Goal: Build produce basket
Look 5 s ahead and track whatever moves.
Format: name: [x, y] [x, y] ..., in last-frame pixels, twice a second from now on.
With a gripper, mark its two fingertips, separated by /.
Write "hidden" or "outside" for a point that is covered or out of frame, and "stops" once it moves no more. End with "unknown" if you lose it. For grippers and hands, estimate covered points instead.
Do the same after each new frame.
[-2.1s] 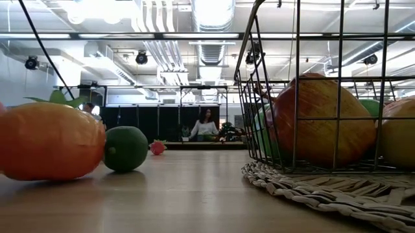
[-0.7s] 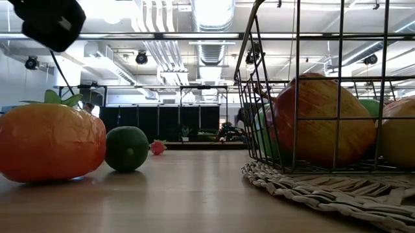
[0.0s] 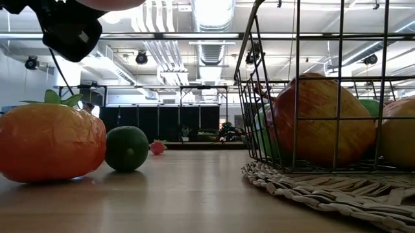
pink peach: [109, 0] [106, 0] [107, 4] [149, 2] hidden [386, 10] [354, 47] [350, 75] [352, 84] [352, 68] [348, 83]
robot's left gripper: [116, 5]/outside [114, 6]/outside [111, 28]/outside [110, 65]/[69, 36] [127, 67]/[103, 41] [137, 79]/[116, 57] [142, 71]/[123, 49] stops
robot's right gripper: outside outside [119, 2]/outside outside outside outside/[395, 10] [342, 40]/[359, 58] [338, 66]/[357, 80] [339, 79]/[356, 88] [340, 58]/[353, 73] [339, 76]/[350, 85]

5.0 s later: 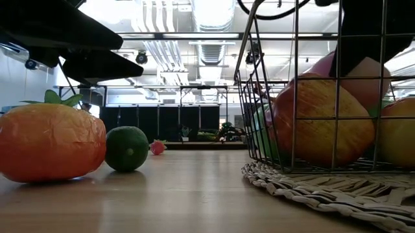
pink peach: [348, 83] [359, 95] [355, 87] [349, 80] [339, 80] [325, 78] [324, 87] [325, 93] [330, 96] stops
wire basket: [330, 85] [329, 85] [328, 85] [327, 86] [326, 86] [323, 86] [320, 86] stops
red-yellow apple: [319, 120] [318, 119] [317, 118] [318, 117] [320, 118] [309, 119] [294, 120] [289, 120] stops
yellow-red mango: [407, 133] [405, 133] [404, 133] [402, 133] [401, 133] [396, 133] [388, 133] stops
green apple: [279, 131] [278, 131] [276, 131] [274, 131] [272, 131] [267, 131] [263, 131] stops
robot's right gripper: [339, 76]/[350, 85] [351, 87]/[353, 96] [359, 89]/[348, 98] [360, 70]/[342, 87] [359, 74]/[334, 88] [330, 73]/[311, 83] [319, 78]/[311, 90] [323, 93]/[318, 100] [336, 80]/[324, 96] [368, 47]/[345, 77] [360, 54]/[344, 72]

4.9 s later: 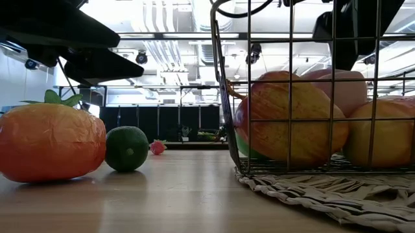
pink peach: [332, 97] [329, 98] [327, 113] [326, 121] stops
red-yellow apple: [290, 120] [290, 120] [283, 117] [278, 115] stops
yellow-red mango: [386, 133] [386, 133] [390, 127] [392, 123] stops
robot's left gripper: [142, 72]/[120, 47] [143, 73]/[123, 48] [143, 73]/[123, 48] [143, 73]/[123, 48] [143, 73]/[123, 47] [125, 52]/[108, 27] [89, 86]/[84, 72] [78, 83]/[53, 69] [32, 78]/outside [66, 85]/[7, 64] [74, 125]/[33, 118]
robot's right gripper: [364, 50]/[345, 74] [333, 60]/[332, 60] [325, 84]/[325, 84] [321, 75]/[321, 75] [298, 45]/[298, 45] [294, 43]/[294, 44] [294, 44]/[294, 44] [264, 20]/[264, 22] outside outside outside

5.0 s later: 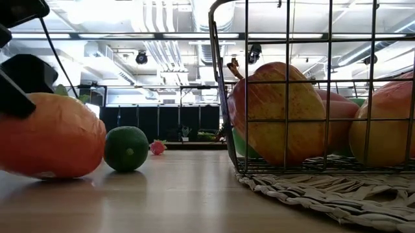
orange persimmon: [47, 135] [60, 135] [58, 137] [50, 107] hidden hidden [298, 40] [299, 78] [297, 87] [296, 85] [299, 89]
robot's left gripper: [74, 125]/[33, 118] [83, 142]/[48, 140] [83, 140]/[27, 152] [82, 93]/[5, 96] [105, 22]/outside outside [283, 40]/[304, 30] [284, 70]/[306, 67] [282, 80]/[302, 77] [277, 86]/[298, 85] [261, 40]/[275, 30]

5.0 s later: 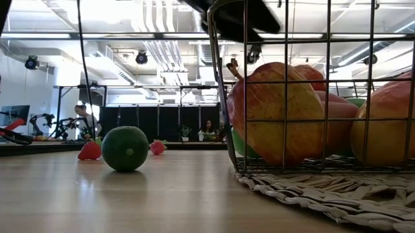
dark green lime: [126, 149] [126, 149] [126, 149] [121, 147] [85, 149] [98, 95] hidden hidden hidden hidden [68, 122]
robot's left gripper: [261, 40]/[275, 30] [139, 40]/[129, 35] [116, 75]/[76, 57] [135, 129]/[90, 134] [136, 152]/[91, 164] [112, 150]/[83, 154] outside outside outside outside outside
robot's right gripper: outside outside outside outside outside outside outside outside outside outside [152, 4]/outside

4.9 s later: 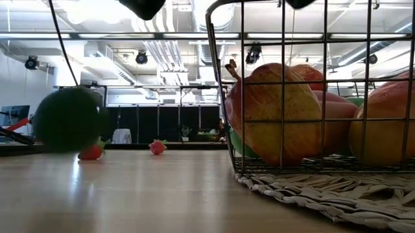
dark green lime: [70, 120] [60, 130] [49, 140] [44, 144] [42, 144] [45, 144] [93, 102] [142, 60] [168, 9] [175, 6] [177, 4]
robot's left gripper: outside [88, 40]/[63, 25] [34, 99]/[37, 102] [41, 114]/[41, 119] [39, 128]/[45, 133] [41, 139]/[51, 146] [53, 139]/[58, 143] [146, 75]/[144, 62] outside [201, 34]/outside [207, 14]/outside
robot's right gripper: outside [168, 7]/[166, 2] outside outside outside outside outside outside outside outside outside

